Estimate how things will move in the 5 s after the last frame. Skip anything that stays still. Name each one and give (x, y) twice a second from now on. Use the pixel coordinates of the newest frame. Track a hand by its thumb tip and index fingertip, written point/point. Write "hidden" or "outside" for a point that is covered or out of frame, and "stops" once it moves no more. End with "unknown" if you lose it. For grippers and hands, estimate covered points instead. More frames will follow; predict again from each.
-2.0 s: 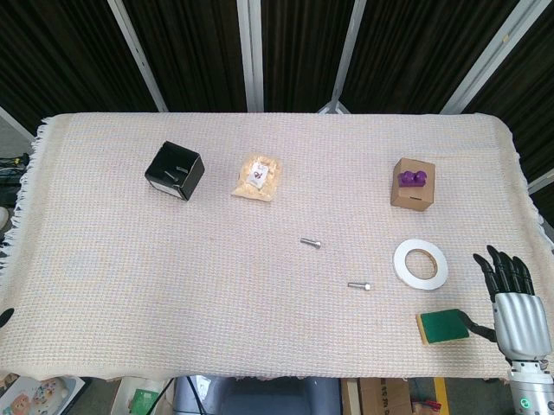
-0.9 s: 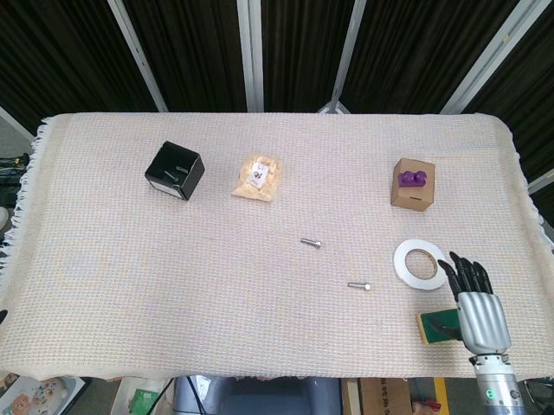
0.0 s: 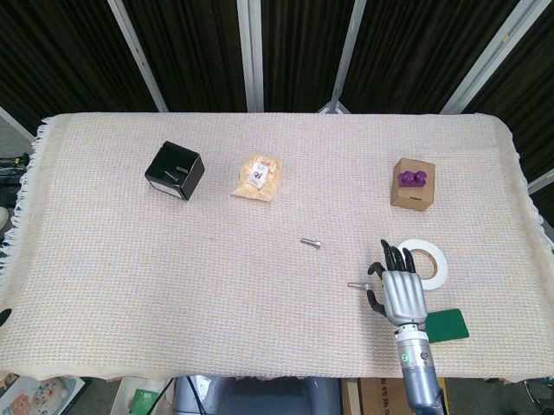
right robot hand: (370, 292)/(370, 272) (355, 293)/(355, 274) (354, 292)/(355, 275) (352, 293)/(352, 280) (352, 292)/(353, 282) (352, 291)/(353, 284) (352, 288)/(354, 281) (356, 285)/(358, 278) (358, 283)/(359, 276) (359, 284)/(360, 276) (343, 279)/(342, 254)

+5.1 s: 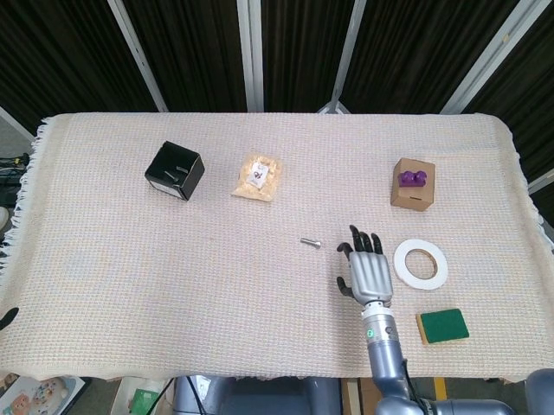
right robot hand: (339, 278)/(338, 250) (304, 263)/(306, 235) (306, 252)/(311, 226) (300, 248)/(303, 231) (302, 246)/(305, 231) (302, 249)/(304, 238) stops

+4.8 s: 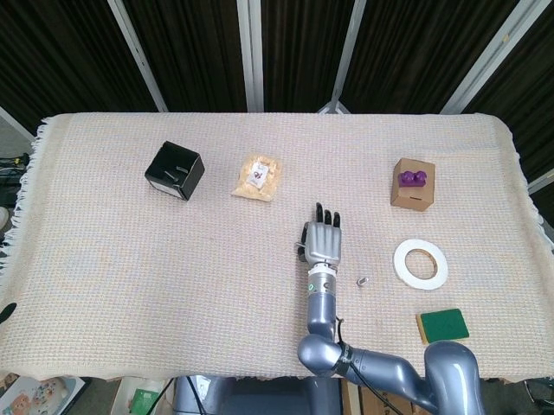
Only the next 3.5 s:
silver bolt: (306, 246) (314, 239) stops
right robot hand: (300, 248)/(303, 242) (308, 241)/(311, 235) (310, 241)/(313, 234) (309, 242)/(313, 235) (311, 243)/(315, 236) (313, 244)/(316, 235) (311, 238)/(316, 213) (379, 233)/(386, 198)

